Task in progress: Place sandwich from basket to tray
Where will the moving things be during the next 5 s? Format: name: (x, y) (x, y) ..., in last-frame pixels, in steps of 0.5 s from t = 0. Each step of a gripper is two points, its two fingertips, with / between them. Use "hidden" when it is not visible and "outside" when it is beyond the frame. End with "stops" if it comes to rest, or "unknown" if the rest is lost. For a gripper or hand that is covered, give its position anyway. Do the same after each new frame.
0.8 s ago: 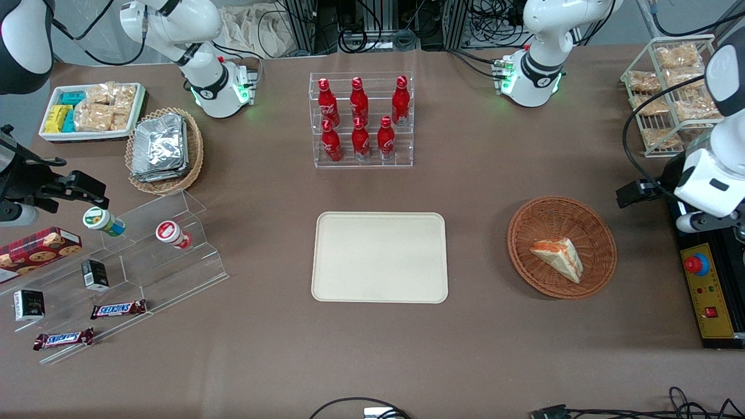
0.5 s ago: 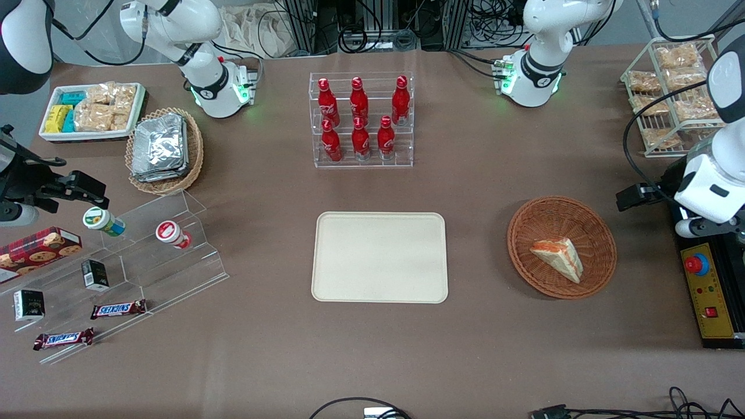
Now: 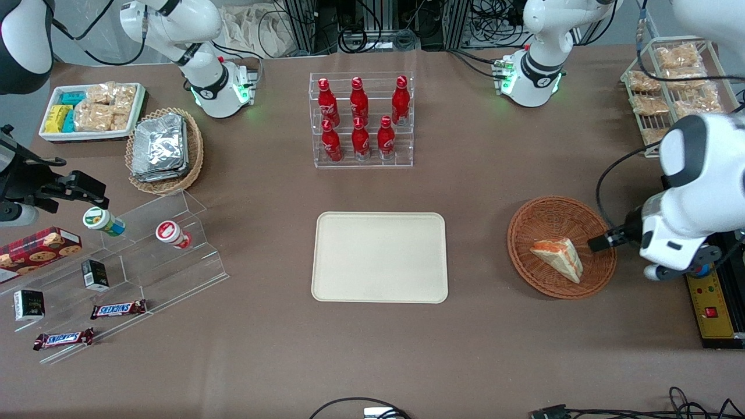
wrapped triangular sandwich: (559, 257) (559, 257) (559, 257) (559, 257) (558, 262) (534, 257) (510, 252) (478, 248) (443, 246) hidden hidden
right gripper: (648, 270)/(681, 270) (620, 270)/(647, 266) (592, 271)/(612, 262) (564, 271)/(578, 259) (563, 272)/(575, 261) (537, 267)/(550, 257) (511, 262)/(525, 254) (475, 256)/(490, 252) (436, 251)/(451, 251) (427, 254)/(442, 254) (418, 256)/(433, 256)

